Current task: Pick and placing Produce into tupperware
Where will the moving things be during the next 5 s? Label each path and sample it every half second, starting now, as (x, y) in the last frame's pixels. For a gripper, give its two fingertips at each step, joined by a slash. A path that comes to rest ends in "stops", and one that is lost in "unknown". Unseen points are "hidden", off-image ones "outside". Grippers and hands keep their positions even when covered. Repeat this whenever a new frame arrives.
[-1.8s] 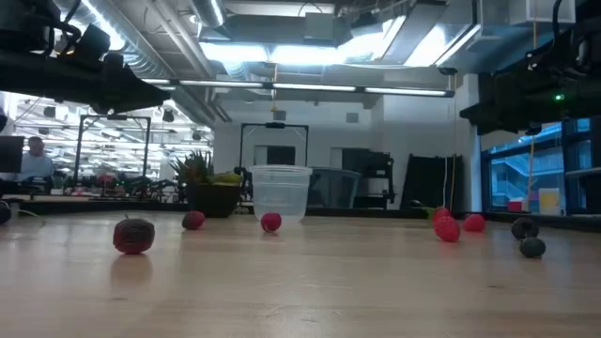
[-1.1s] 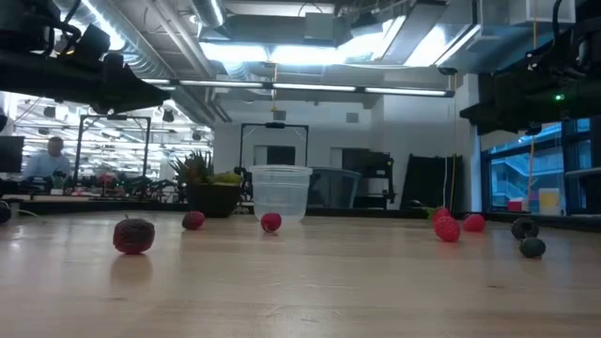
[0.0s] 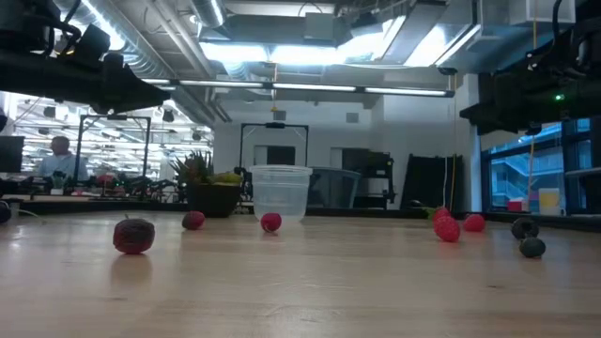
red strawberry: (441, 217) (441, 217) (441, 217) (441, 217) (441, 217) (441, 217) (441, 217) (441, 217) hidden hidden (404, 186)
robot's right gripper: (459, 115)/(468, 120) (459, 115)/(468, 120) (459, 115)/(468, 120) (459, 109)/(468, 118) (456, 75)/(457, 87) (424, 94)/(423, 103) (407, 151)/(414, 156) (442, 192)/(453, 191) (438, 211)/(447, 209) (440, 231)/(447, 228) (429, 217)/(435, 215)

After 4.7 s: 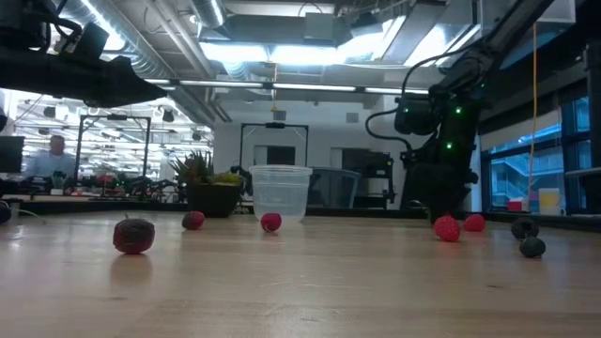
red strawberry: hidden (404, 186) (306, 105) hidden hidden hidden hidden (280, 206) (286, 209) stops
robot's right gripper: (440, 227)/(445, 225) (388, 184)/(394, 185) (296, 108)/(300, 112) (282, 166)/(286, 168) (277, 181)/(281, 182) (276, 181)/(281, 181) (276, 181)/(281, 181) (276, 181)/(281, 181) (276, 177)/(284, 178) (283, 94)/(288, 98) (296, 138)/(297, 139)

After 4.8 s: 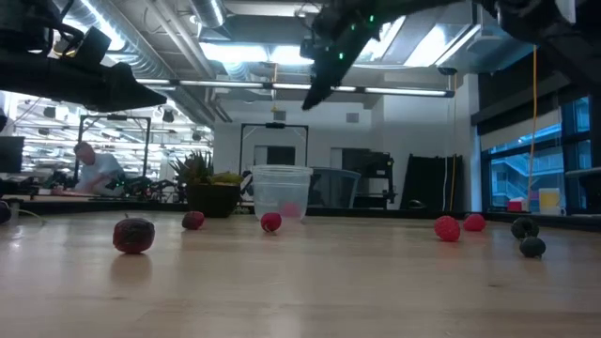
robot's right gripper: (301, 112)/(303, 112) (296, 180)/(294, 178) (292, 198)/(290, 194) (289, 201)/(289, 198) (290, 206)/(290, 204) (290, 210)/(289, 209) (290, 209)/(288, 209) (289, 214)/(287, 214) (289, 214)/(289, 214) (300, 195)/(299, 195) (284, 127)/(283, 129)

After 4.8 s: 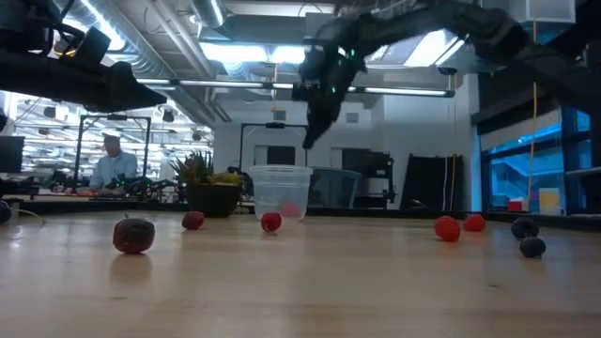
small dark berry: (307, 145) (297, 159) (287, 173) (278, 187) (276, 195) (273, 204) (270, 211) stops
robot's right gripper: (301, 146)/(301, 147) (271, 130)/(268, 133) (276, 182)/(273, 183) (281, 189)/(278, 188) (292, 162)/(289, 163) (365, 87)/(363, 92) (380, 91)/(379, 94) (404, 169)/(402, 173) (424, 157)/(410, 174) (446, 184)/(427, 191) (455, 246)/(435, 242)

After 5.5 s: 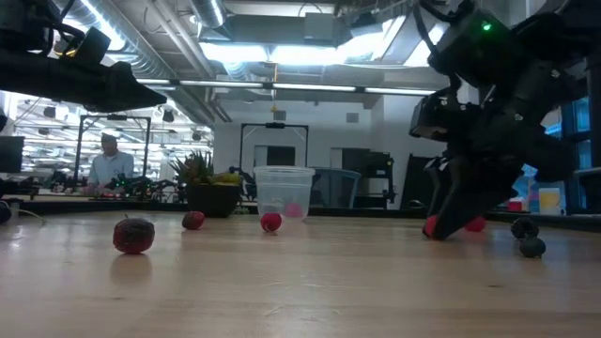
red raspberry: (438, 227) (344, 140) hidden hidden hidden hidden hidden (288, 212) stops
dark red grape: (193, 221) (193, 221) (193, 221) (193, 221) (193, 221) (193, 221) (193, 221) (193, 221) (193, 221) (201, 221) (208, 221)
robot's left gripper: (157, 104)/(166, 102) (157, 104)/(166, 102) (157, 104)/(166, 102) (157, 104)/(166, 102) (157, 104)/(166, 102) (160, 102)/(168, 98) (178, 79)/(172, 71) (205, 110)/(192, 103) (219, 180)/(205, 179) (204, 226)/(191, 229) (212, 222)/(203, 224)
robot's right gripper: (442, 239)/(434, 238) (339, 145)/(337, 146) (296, 116)/(297, 117) (279, 168)/(281, 168) (284, 175)/(287, 175) (282, 157)/(286, 158) (323, 137)/(321, 142) (339, 103)/(337, 110) (349, 115)/(345, 122) stops

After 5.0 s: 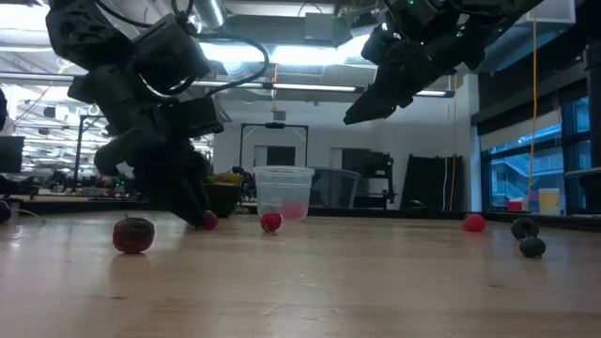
dark red grape: (208, 221) (209, 221) (212, 221) (213, 216) (218, 193) hidden hidden hidden hidden (280, 202) (279, 202)
robot's left gripper: (212, 222)/(203, 224) (219, 219)/(210, 220) (223, 230)/(215, 233) (213, 234)/(210, 236) (218, 219)/(216, 219) (290, 132)/(290, 131) (295, 143)/(295, 143) (291, 178)/(292, 178) (295, 174)/(296, 174) (294, 171)/(297, 171) (281, 141)/(277, 134)

